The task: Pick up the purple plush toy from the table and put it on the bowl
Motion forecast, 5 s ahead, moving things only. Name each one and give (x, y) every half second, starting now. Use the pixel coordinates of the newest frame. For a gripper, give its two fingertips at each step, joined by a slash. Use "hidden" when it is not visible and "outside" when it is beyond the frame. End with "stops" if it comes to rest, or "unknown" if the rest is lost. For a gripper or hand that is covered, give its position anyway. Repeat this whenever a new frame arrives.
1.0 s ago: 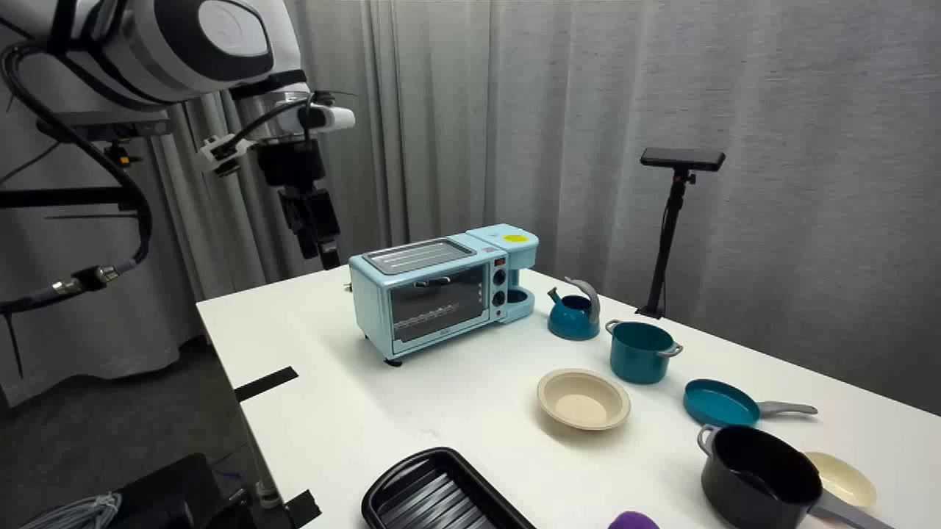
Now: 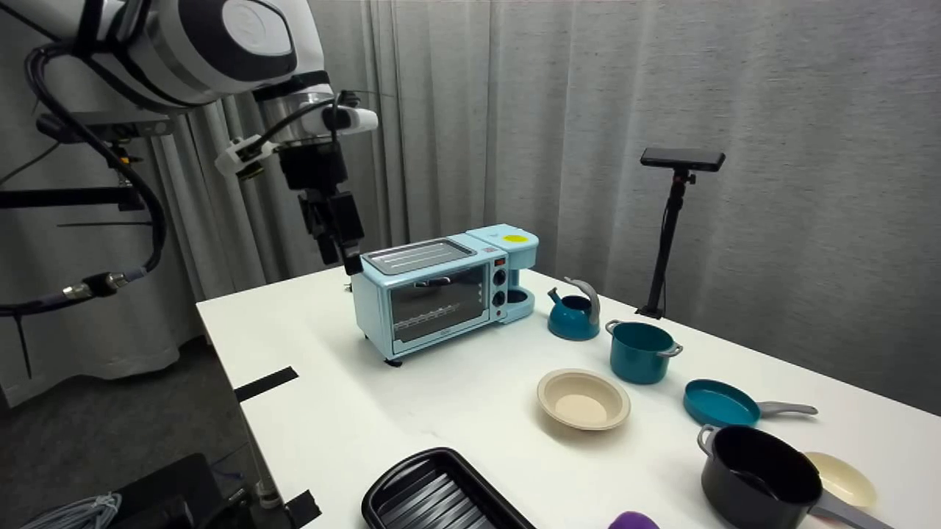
purple plush toy: (635, 528) (635, 528) (635, 528) (635, 528) (635, 528) (635, 527) (637, 516) (648, 417) (624, 347) (599, 366) (595, 386)
gripper: (356, 270)/(334, 262) (439, 310)/(407, 296) (515, 372)/(476, 349) (589, 431)/(542, 402) (655, 509)/(598, 470) outside/(607, 524) outside/(645, 523) (682, 422)/(668, 415) (645, 349)/(635, 344) (616, 376)/(606, 371) (594, 391)/(578, 382)

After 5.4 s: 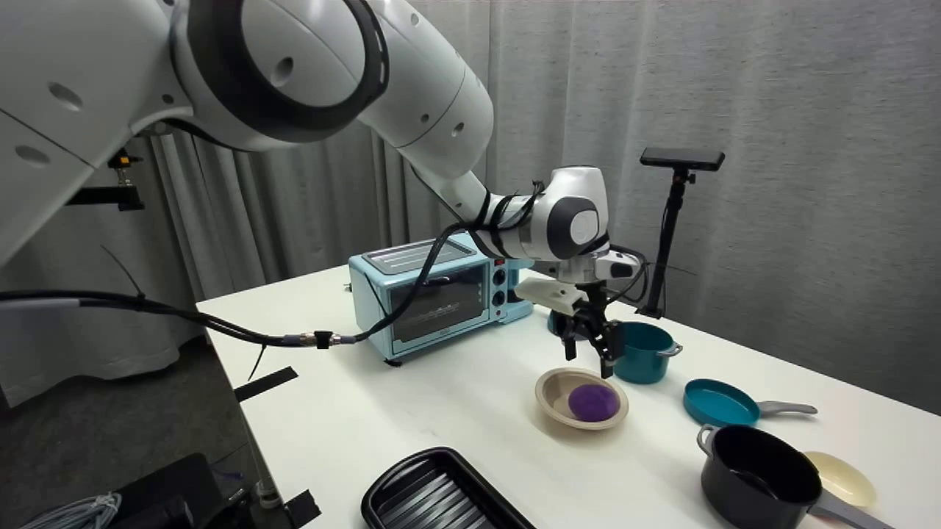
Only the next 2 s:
gripper: (607, 377)/(574, 361) (627, 350)/(589, 334) stops

